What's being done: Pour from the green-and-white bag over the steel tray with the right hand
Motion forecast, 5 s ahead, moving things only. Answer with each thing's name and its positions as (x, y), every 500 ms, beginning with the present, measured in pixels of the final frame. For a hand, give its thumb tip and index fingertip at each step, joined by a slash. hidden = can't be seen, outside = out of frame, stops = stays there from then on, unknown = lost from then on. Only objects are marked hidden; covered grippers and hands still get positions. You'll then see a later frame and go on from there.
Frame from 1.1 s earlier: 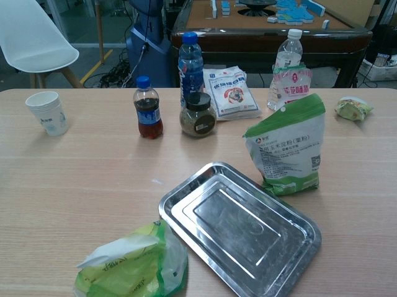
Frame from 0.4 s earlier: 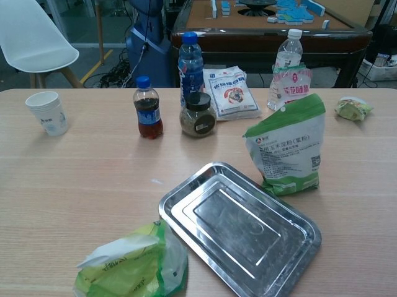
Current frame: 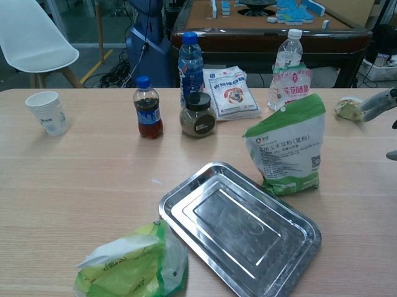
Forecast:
green-and-white starch bag: (288, 147) (288, 147) (287, 148) (282, 146) (284, 132) (283, 124) (279, 140) (281, 159) (282, 157) (280, 140) (286, 131)
right robot hand: (387, 155)/(363, 119) (333, 167)/(316, 136) (305, 176)/(296, 146) (292, 166)/(287, 147) (294, 140)/(287, 130) (295, 131)/(287, 122) (294, 144)/(284, 133) (294, 159)/(284, 147) (294, 159)/(284, 147) (294, 147)/(286, 136) (299, 142)/(293, 130)

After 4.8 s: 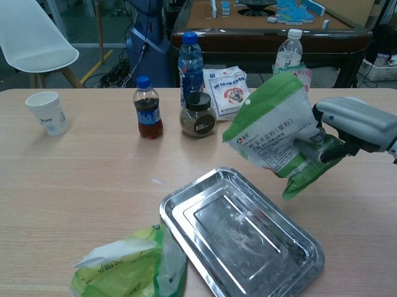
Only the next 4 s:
green-and-white starch bag: (281, 132) (292, 129) (293, 133) (287, 149) (293, 155) (302, 158) (303, 159) (306, 159) (306, 159)
right robot hand: (295, 143)/(288, 132) (304, 141)/(299, 129) (303, 146)/(300, 134) (295, 164)/(291, 146) (301, 165)/(298, 143) (316, 168)/(311, 144) (314, 169)/(313, 146) (355, 173)/(343, 147) (387, 170)/(377, 138)

